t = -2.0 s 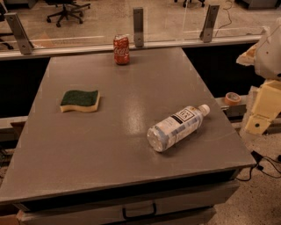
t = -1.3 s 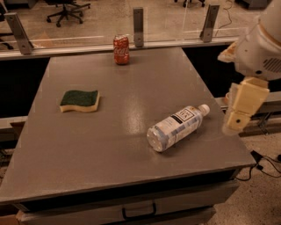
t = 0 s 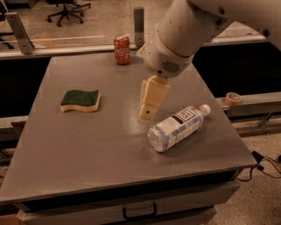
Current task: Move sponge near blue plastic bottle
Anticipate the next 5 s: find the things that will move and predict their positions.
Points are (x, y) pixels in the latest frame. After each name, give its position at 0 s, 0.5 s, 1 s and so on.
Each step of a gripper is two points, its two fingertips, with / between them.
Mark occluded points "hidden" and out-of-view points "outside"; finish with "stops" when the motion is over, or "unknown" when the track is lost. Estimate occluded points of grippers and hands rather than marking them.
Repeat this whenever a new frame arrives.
green and yellow sponge: (80, 101) (80, 101) (80, 101) (80, 101) (81, 100) (81, 98) (83, 94) (87, 89) (93, 80) (101, 69) (109, 58)
robot gripper: (143, 121)/(138, 54) (117, 120)/(122, 62) (95, 120)/(108, 70) (83, 119)/(100, 76) (79, 114)/(95, 81) (80, 108)/(91, 87) (82, 102)/(90, 86) (86, 96)/(95, 80) (93, 88)/(102, 69) (102, 78)/(112, 56) (111, 69)/(121, 43)

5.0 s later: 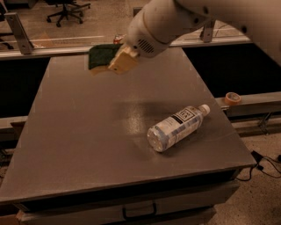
green and yellow sponge: (109, 58) (131, 51) (153, 44) (154, 53) (165, 65) (179, 74) (186, 82) (189, 89) (193, 95) (193, 97) (192, 99)
robot gripper: (111, 69)/(121, 43) (136, 62)/(142, 35) (161, 54)/(164, 28) (162, 62)/(162, 36) (175, 73)/(168, 50) (189, 81)/(179, 58) (197, 88)/(185, 66) (200, 95)/(187, 74) (202, 105)/(189, 81) (220, 85)/(214, 64) (238, 65)/(238, 47)

